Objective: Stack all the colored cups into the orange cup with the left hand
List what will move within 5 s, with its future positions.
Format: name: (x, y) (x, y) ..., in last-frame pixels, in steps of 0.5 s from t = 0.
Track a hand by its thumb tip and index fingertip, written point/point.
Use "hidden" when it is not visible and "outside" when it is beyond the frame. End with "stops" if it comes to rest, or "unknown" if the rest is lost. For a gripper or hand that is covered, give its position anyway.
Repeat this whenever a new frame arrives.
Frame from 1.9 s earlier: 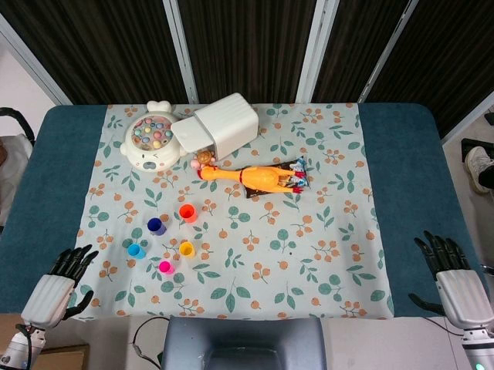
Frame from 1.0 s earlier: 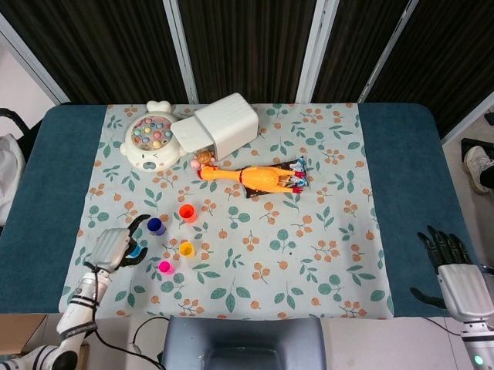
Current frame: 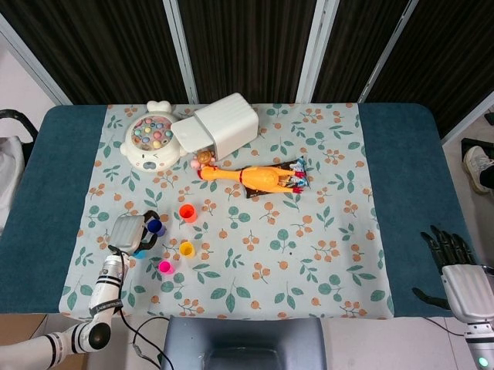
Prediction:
dark blue cup: (157, 227) (158, 218) (177, 204) (181, 208) (186, 211) stops
yellow cup: (188, 250) (188, 250) (188, 250) (188, 250) (188, 250) (188, 250) (188, 250) (188, 250) (188, 250) (184, 222) (183, 208)
left robot hand: (156, 235)/(159, 218) (158, 225)/(161, 210) (177, 213)/(179, 196) (181, 215)/(184, 200) (187, 226)/(189, 195) (197, 246)/(202, 214) (197, 258)/(204, 232) (187, 258)/(193, 240) (186, 258)/(190, 242) (183, 229)/(186, 213) (182, 216)/(184, 200)

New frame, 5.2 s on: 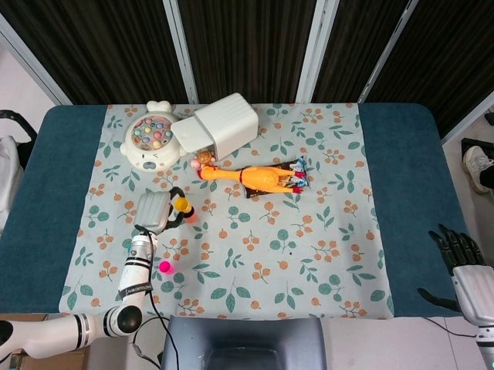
light blue cup: (137, 251) (137, 251) (137, 251) (137, 251) (137, 251) (136, 251) (136, 251) (138, 247) (154, 227) (182, 208) (185, 207)
left robot hand: (182, 213)/(184, 197) (185, 216)/(188, 200) (187, 219)/(189, 198) (169, 236)/(173, 201) (143, 261)/(149, 232) (136, 261)/(140, 240) (137, 259)/(140, 243) (139, 254)/(142, 240) (155, 234)/(158, 220) (184, 215)/(187, 201) (187, 214)/(190, 198)

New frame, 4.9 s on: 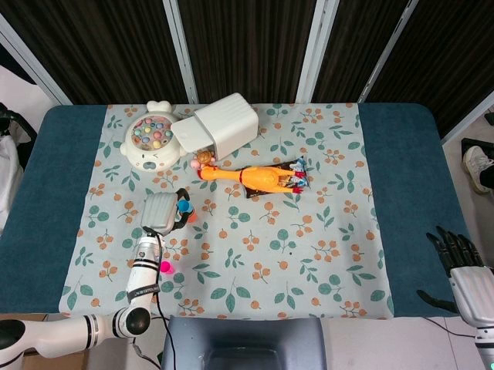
pink cup: (166, 267) (166, 267) (166, 267) (166, 267) (166, 267) (166, 268) (167, 269) (170, 270) (170, 271) (167, 264) (172, 227)
left robot hand: (187, 214)/(189, 200) (189, 217)/(192, 194) (185, 232)/(190, 198) (168, 269)/(178, 235) (161, 281)/(171, 253) (161, 277)/(168, 257) (163, 275)/(168, 261) (166, 276)/(171, 263) (166, 276)/(171, 263) (163, 270)/(167, 257) (170, 234)/(172, 220)

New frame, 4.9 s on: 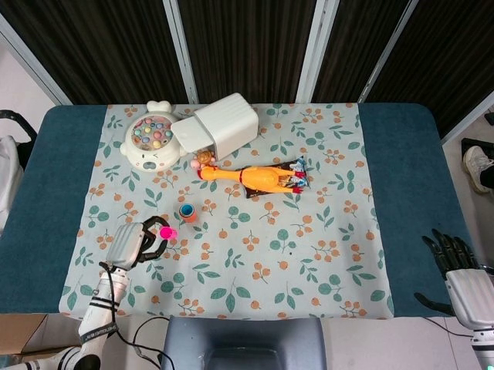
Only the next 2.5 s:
pink cup: (168, 234) (189, 202) (186, 204) (187, 208) stops
left robot hand: (166, 240)/(168, 227) (188, 209)/(188, 195) (184, 211)/(184, 197) (182, 215)/(180, 192) (168, 227)/(167, 194) (151, 242)/(151, 202)

